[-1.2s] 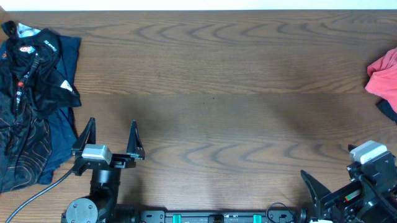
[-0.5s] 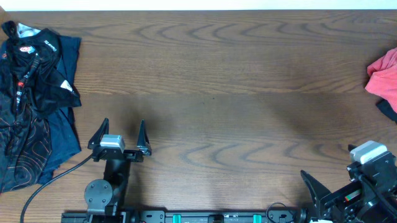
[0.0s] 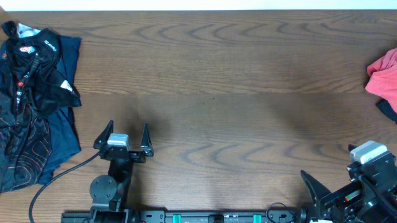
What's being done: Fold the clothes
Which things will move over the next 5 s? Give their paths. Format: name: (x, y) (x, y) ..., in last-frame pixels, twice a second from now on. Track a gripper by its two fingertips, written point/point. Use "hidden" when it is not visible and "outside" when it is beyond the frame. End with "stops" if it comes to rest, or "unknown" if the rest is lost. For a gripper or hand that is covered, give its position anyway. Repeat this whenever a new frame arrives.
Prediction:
robot's right gripper: (302, 171)/(345, 148) (301, 171)/(345, 148) (301, 171)/(345, 148) (302, 171)/(345, 148) (310, 155)/(359, 130) (287, 139)/(329, 114) (271, 146)/(295, 120) (270, 149)/(286, 125) (286, 130)/(320, 119) (292, 126)/(328, 122) (285, 129)/(319, 123)

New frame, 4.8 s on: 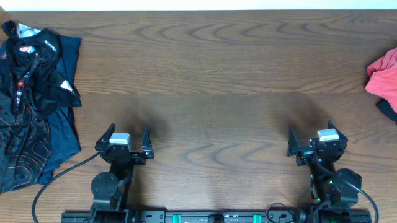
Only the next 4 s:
robot's right gripper: (289, 127)/(325, 121) (280, 131)/(314, 123) (282, 129)/(317, 123) (285, 128)/(320, 123) stops

